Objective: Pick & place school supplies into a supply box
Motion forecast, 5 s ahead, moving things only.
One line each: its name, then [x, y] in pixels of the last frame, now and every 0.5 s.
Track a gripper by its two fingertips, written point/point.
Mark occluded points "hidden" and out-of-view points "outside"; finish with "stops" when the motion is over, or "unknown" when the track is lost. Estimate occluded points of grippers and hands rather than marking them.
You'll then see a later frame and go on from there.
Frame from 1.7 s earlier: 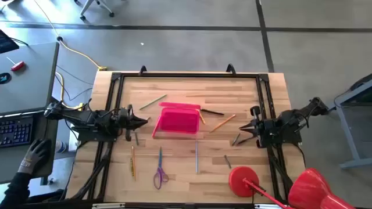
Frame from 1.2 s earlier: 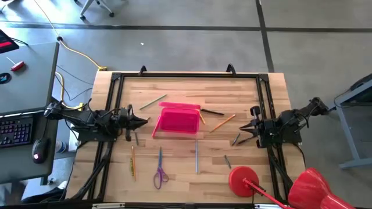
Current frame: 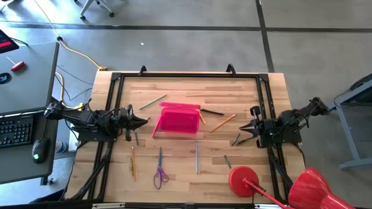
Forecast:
robot's left gripper: [147, 121]/[147, 122] [147, 121]/[147, 122] [147, 121]/[147, 122] [147, 121]/[147, 122] [147, 121]/[147, 122] [147, 116]/[147, 117] [147, 117]/[147, 118] [147, 117]/[147, 118] [147, 114]/[147, 116] [145, 110]/[146, 111] [143, 105]/[143, 105]
robot's right gripper: [239, 130]/[239, 130] [239, 130]/[239, 130] [239, 130]/[239, 130] [239, 130]/[239, 130] [239, 130]/[239, 130] [239, 130]/[239, 130] [239, 130]/[239, 130] [239, 128]/[239, 128] [241, 128]/[241, 128] [240, 107]/[240, 107] [223, 109]/[224, 108]

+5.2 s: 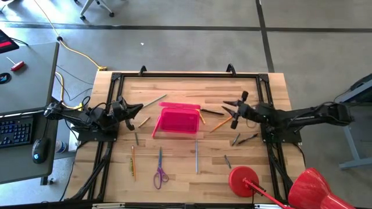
pink plastic supply box: [179, 118] [179, 118] [179, 118] [179, 118] [178, 117] [173, 115] [169, 112] [166, 112] [166, 112] [166, 111] [169, 108]
black pen: [212, 112] [212, 112] [212, 112] [212, 112] [210, 112] [197, 117] [184, 122] [178, 122] [171, 118] [169, 114] [171, 109]
pink pen: [156, 127] [156, 127] [156, 127] [156, 127] [155, 127] [151, 127] [146, 127] [143, 128] stops
short beige pencil: [144, 122] [144, 122] [144, 122] [144, 122] [144, 122] [141, 123] [138, 124] [134, 128] [132, 131] stops
robot's right gripper: [221, 106]/[222, 102] [209, 107]/[210, 104] [207, 112]/[207, 109] [208, 114]/[209, 112] [208, 112]/[208, 112] [209, 117]/[209, 117] [183, 123]/[183, 123] [176, 122]/[176, 121] [165, 118]/[165, 118] [164, 114]/[164, 113] [172, 107]/[172, 105]

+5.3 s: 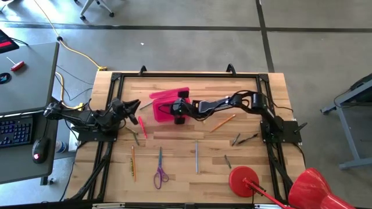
pink plastic supply box: [171, 105] [177, 106] [185, 103] [186, 95] stops
black pen: [173, 106] hidden hidden hidden hidden [186, 100] stops
robot's right gripper: [173, 105]/[174, 103] [171, 109]/[171, 107] [178, 112]/[178, 110] [176, 94]/[176, 92] [184, 89]/[184, 88] [177, 104]/[178, 103] [175, 118]/[174, 116] [173, 120]/[173, 118] [173, 120]/[173, 118] [175, 121]/[175, 119] [176, 122]/[176, 120]

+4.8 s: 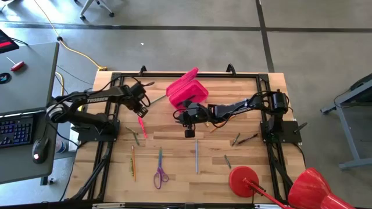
pale green pencil: [153, 102] [153, 102] [153, 103] [149, 100] [149, 100] [156, 109] [158, 112] stops
robot's left gripper: [138, 107]/[140, 109] [138, 107]/[140, 109] [140, 108]/[142, 110] [140, 110]/[141, 111] [140, 111]/[141, 111] [142, 113]/[142, 113] [152, 114]/[154, 117] [158, 110]/[161, 112] [156, 108]/[159, 110] [159, 107]/[162, 109] [159, 107]/[162, 109]
robot's right gripper: [176, 122]/[175, 120] [177, 122]/[177, 120] [177, 122]/[177, 121] [177, 122]/[177, 121] [177, 123]/[177, 121] [177, 134]/[177, 133] [181, 140]/[181, 139] stops

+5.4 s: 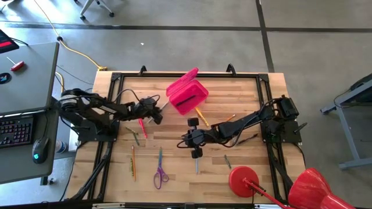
robot's left gripper: [160, 109]/[162, 111] [162, 107]/[165, 109] [164, 108]/[164, 108] [167, 108]/[167, 108] [164, 111]/[166, 113] [163, 113]/[165, 115] [164, 114]/[165, 115] [170, 114]/[171, 114] [172, 114]/[172, 115] [188, 106]/[189, 107] [195, 93]/[197, 95]
robot's right gripper: [182, 139]/[182, 137] [182, 139]/[182, 137] [183, 139]/[182, 137] [183, 139]/[183, 138] [183, 140]/[183, 139] [183, 140]/[183, 139] [184, 140]/[183, 139] [183, 141]/[183, 139] [183, 141]/[183, 139] [192, 141]/[192, 140] [193, 142]/[193, 140]

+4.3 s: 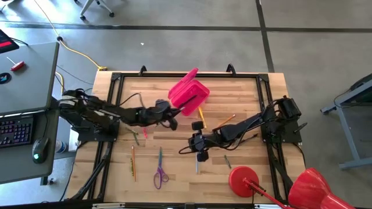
pink plastic supply box: [189, 93] [188, 92] [187, 91] [188, 92] [164, 93] [155, 93] [151, 94] [148, 95] stops
black pen: [188, 102] [187, 101] [187, 100] [187, 101] hidden hidden hidden [149, 106] stops
robot's left gripper: [180, 110]/[181, 111] [195, 98]/[196, 99] [193, 92]/[195, 93] [197, 93]/[197, 94] [183, 91]/[184, 93] [174, 104]/[175, 105] [164, 102]/[164, 104] [153, 101]/[153, 103] [152, 99]/[153, 101] stops
robot's right gripper: [188, 142]/[188, 141] [193, 141]/[193, 140] [193, 142]/[193, 140] [193, 142]/[193, 140] [186, 154]/[186, 153] [185, 153]/[185, 153] [189, 160]/[189, 159] [193, 165]/[193, 165] [193, 167]/[193, 167] [198, 167]/[195, 165] [196, 163]/[193, 162]

